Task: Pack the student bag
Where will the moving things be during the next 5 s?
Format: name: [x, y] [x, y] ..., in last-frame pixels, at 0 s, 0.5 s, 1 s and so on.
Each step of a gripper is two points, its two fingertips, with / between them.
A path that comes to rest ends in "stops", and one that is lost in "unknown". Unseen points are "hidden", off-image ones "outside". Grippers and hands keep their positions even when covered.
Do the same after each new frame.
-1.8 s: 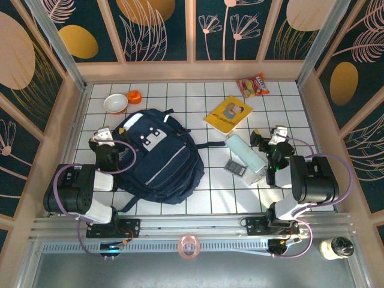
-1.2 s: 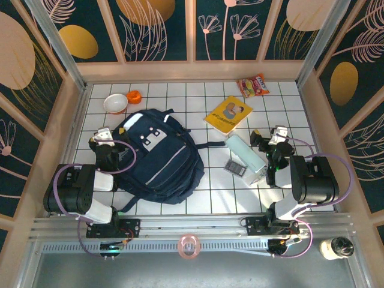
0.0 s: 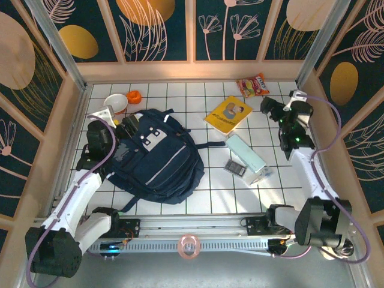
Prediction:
navy blue backpack: [155, 157] [155, 157] [155, 156] [166, 154] [169, 153] [169, 153] [169, 152] [169, 152] [168, 150] [165, 149] [164, 149]
robot's left gripper: [117, 121]/[132, 116] [124, 159]/[135, 150] [128, 165]/[137, 157] [144, 152]/[153, 147] [151, 141]/[163, 138] [171, 132]/[182, 142] [187, 159]/[190, 174] [186, 158]/[189, 174] [186, 161]/[186, 161] [172, 145]/[172, 145] [167, 138]/[167, 138]
robot's right gripper: [268, 99]/[288, 107] [227, 116]/[239, 121] [185, 150]/[195, 151] [196, 162]/[206, 165] [192, 165]/[202, 168] [217, 144]/[227, 148] [220, 150]/[229, 154] [220, 151]/[229, 155] [220, 153]/[229, 156] [217, 156]/[227, 150] [207, 161]/[215, 152]

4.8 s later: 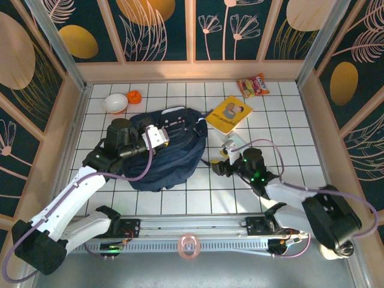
robot's left gripper: [167, 138]/[167, 138] [167, 138]/[167, 139] [166, 139]/[166, 139] [164, 136]/[164, 136] [161, 129]/[161, 129] [162, 132]/[162, 132] [164, 138]/[164, 138] [166, 140]/[166, 140] [165, 139]/[165, 139] [164, 136]/[164, 136] [161, 131]/[161, 132]
robot's right gripper: [211, 161]/[220, 153] [202, 154]/[210, 144] [201, 151]/[204, 144] [205, 147]/[206, 147] [208, 147]/[208, 147] [207, 148]/[207, 148] [205, 156]/[209, 150] [202, 155]/[205, 148] [205, 155]/[205, 152] [206, 152]/[206, 152] [197, 159]/[197, 159]

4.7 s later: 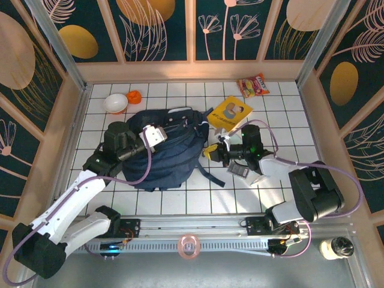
navy blue backpack: [163, 149] [161, 145] [160, 142] [159, 140] [160, 135] [162, 132] [166, 134] [170, 137] stops
robot's left gripper: [163, 132]/[163, 133] [162, 132]/[162, 132] [164, 134]/[164, 134] [162, 129]/[162, 129] [170, 122]/[170, 122] [174, 117]/[174, 117] [175, 118]/[175, 118] [181, 126]/[181, 126] [165, 121]/[172, 125] [159, 149]/[166, 151] [164, 163]/[171, 164]
robot's right gripper: [204, 153]/[205, 153] [195, 159]/[195, 159] [193, 159]/[194, 157] [191, 158]/[191, 158] [180, 160]/[180, 160] [174, 161]/[174, 161] [185, 152]/[193, 155] [186, 142]/[191, 145] [186, 139]/[186, 139] [183, 134]/[183, 134] [179, 134]/[179, 134]

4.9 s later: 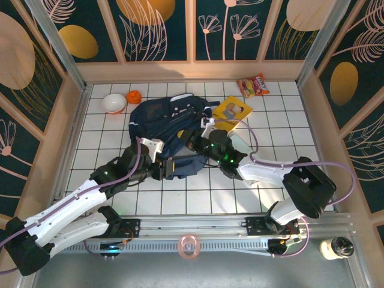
robot's left gripper: [166, 162]/[173, 164] [163, 163]/[169, 163] [168, 162]/[168, 162] [166, 162]/[169, 162] [165, 162]/[165, 162] [171, 165]/[171, 165] [171, 166]/[172, 166] [168, 165]/[170, 164] [169, 164]/[169, 164] [170, 167]/[170, 167] [157, 161]/[157, 161]
robot's right gripper: [179, 133]/[180, 134] [177, 134]/[177, 135] [175, 135]/[176, 135] [175, 136]/[175, 136] [176, 137]/[176, 137] [179, 138]/[179, 138] [180, 139]/[180, 139] [178, 140]/[179, 140] [178, 140]/[178, 140] [177, 143]/[178, 143] [181, 145]/[181, 145]

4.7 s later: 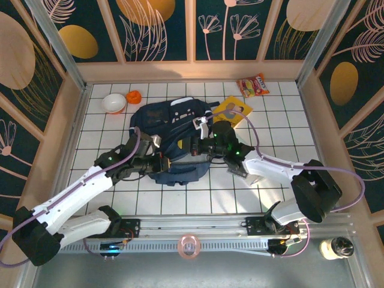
navy blue backpack: [172, 140] [173, 141] [175, 142] [176, 140] [175, 138] [176, 136] [178, 136] [182, 136] [181, 143] [180, 146] [179, 148]
robot's left gripper: [167, 164]/[167, 164] [154, 157]/[154, 157] [159, 158]/[167, 159] [166, 168]/[175, 169] [167, 167]/[174, 169] [167, 163]/[169, 164] [167, 162]/[167, 162] [158, 159]/[158, 159] [140, 151]/[140, 151] [136, 146]/[136, 146] [130, 145]/[134, 143]
robot's right gripper: [179, 144]/[179, 144] [181, 146]/[181, 146] [185, 138]/[185, 138] [183, 134]/[184, 134] [184, 130]/[185, 130] [184, 129]/[185, 129] [185, 129]/[186, 129] [195, 121]/[196, 121] [194, 119]/[194, 119] [189, 124]/[189, 124] [184, 123]/[184, 123]

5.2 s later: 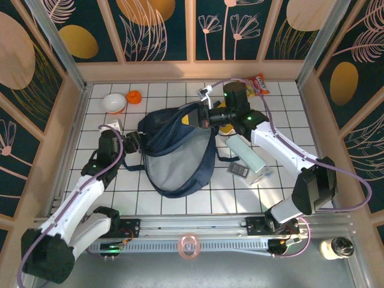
navy blue backpack: [178, 149] [171, 145] [163, 142] [160, 142] [161, 142] stops
robot's left gripper: [123, 137]/[134, 134] [131, 116]/[148, 126] [152, 122]/[166, 138] [152, 126]/[152, 126] [148, 120]/[148, 120] [151, 123]/[151, 123] [150, 132]/[155, 135] [157, 127]/[167, 135] [171, 104]/[182, 109] [194, 93]/[204, 96] [206, 104]/[216, 107]
robot's right gripper: [183, 121]/[183, 121] [168, 124]/[168, 124] [165, 122]/[165, 122] [165, 121]/[166, 121] [201, 121]/[209, 122] [233, 137]/[246, 140] [235, 134]/[247, 139] [231, 120]/[239, 128] [233, 119]/[238, 125] [234, 121]/[238, 125] [236, 124]/[239, 127]

